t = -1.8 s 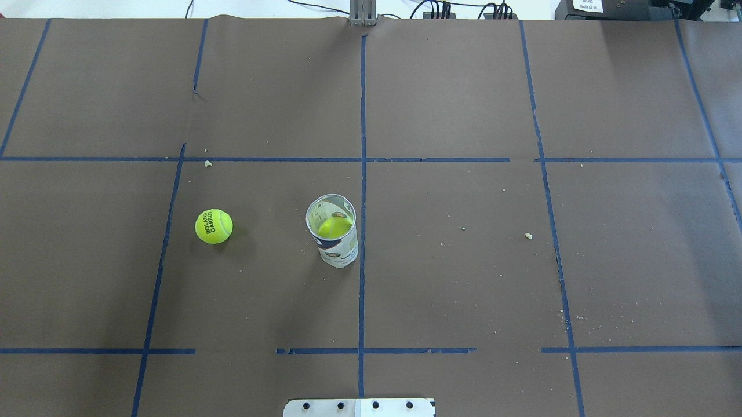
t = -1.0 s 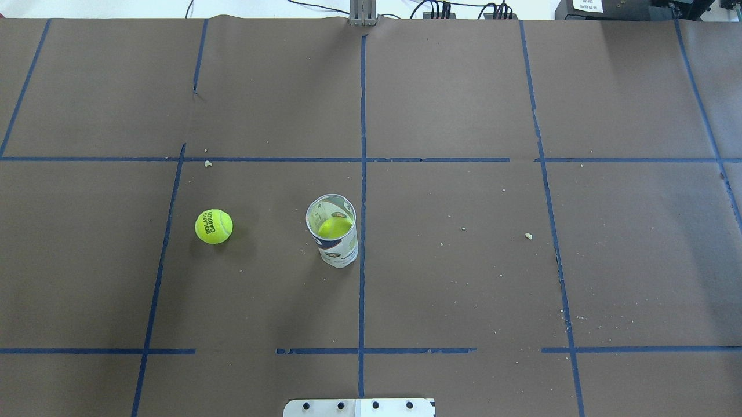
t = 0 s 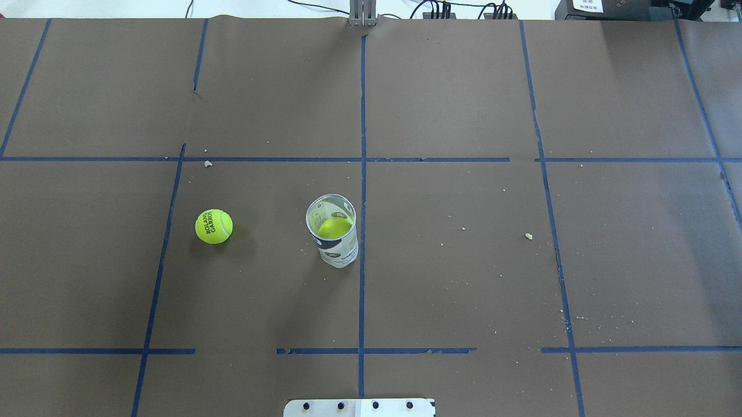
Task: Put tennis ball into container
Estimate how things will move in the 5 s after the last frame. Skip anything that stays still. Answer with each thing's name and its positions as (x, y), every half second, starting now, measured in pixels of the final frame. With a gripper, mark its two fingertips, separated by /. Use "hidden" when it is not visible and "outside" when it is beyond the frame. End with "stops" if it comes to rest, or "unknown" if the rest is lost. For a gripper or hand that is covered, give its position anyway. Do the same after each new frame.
yellow tennis ball: (213, 226) (213, 226) (213, 226) (213, 226) (213, 226) (213, 226) (214, 226) (213, 209) (230, 189) (274, 181) (309, 197)
robot's left gripper: outside outside (82, 182)/(126, 174) (154, 207)/(196, 197) (184, 215)/(226, 205) (192, 231)/(234, 221) (201, 232)/(231, 225) (198, 221)/(229, 213) (210, 192)/(247, 181) (254, 192)/(294, 176) (293, 207)/(331, 190)

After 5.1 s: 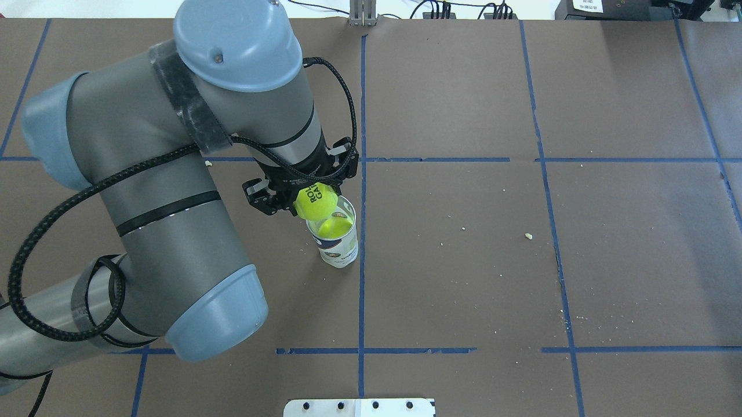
yellow tennis ball: (315, 200) (323, 212) (330, 222) stops
robot's left gripper: (296, 209)/(333, 192) (298, 217)/(342, 198) (291, 217)/(347, 194) (246, 187)/(305, 171) (143, 122)/(202, 122) outside/(46, 102) outside outside outside outside outside

